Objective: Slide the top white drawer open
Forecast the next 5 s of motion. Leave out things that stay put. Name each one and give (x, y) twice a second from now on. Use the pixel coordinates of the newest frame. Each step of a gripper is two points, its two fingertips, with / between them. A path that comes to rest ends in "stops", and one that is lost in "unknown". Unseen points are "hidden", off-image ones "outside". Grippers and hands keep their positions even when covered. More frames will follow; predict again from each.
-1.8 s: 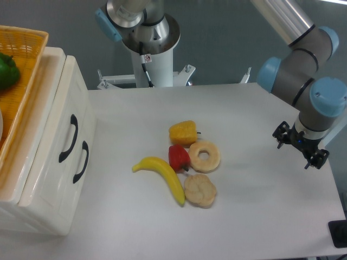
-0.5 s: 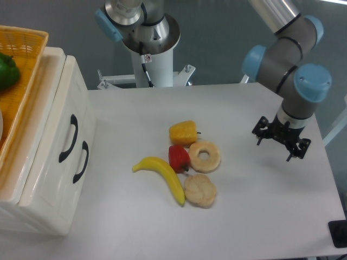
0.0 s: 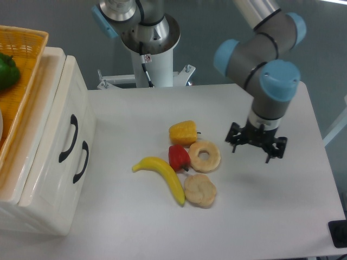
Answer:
gripper: (266, 159)/(235, 149) (221, 169)/(188, 165) (190, 166)/(157, 162) (130, 168)/(97, 160) (120, 159)/(85, 150) (124, 153)/(89, 145) (122, 153)/(88, 145) (106, 146)/(72, 137) stops

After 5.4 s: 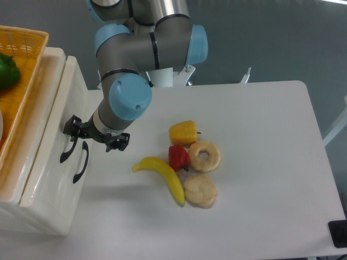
top white drawer: (23, 135) (26, 136) (30, 136) (37, 137) (45, 137) (51, 138) (59, 139) (67, 139) (74, 140) (78, 140) (79, 140)
gripper: (106, 148)/(75, 139) (109, 149)/(77, 140) (112, 150)/(81, 139) (122, 152)/(90, 142) (129, 152)/(98, 142) (134, 152)/(103, 142) (144, 152)/(113, 143) (151, 152)/(120, 143) (158, 152)/(128, 144) (165, 151)/(135, 144) (160, 152)/(130, 144)

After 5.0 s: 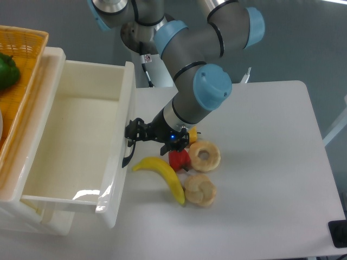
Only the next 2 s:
gripper: (160, 152)/(130, 144) (159, 151)/(129, 143) (170, 150)/(141, 143) (219, 159)/(188, 153) (247, 169)/(216, 159)

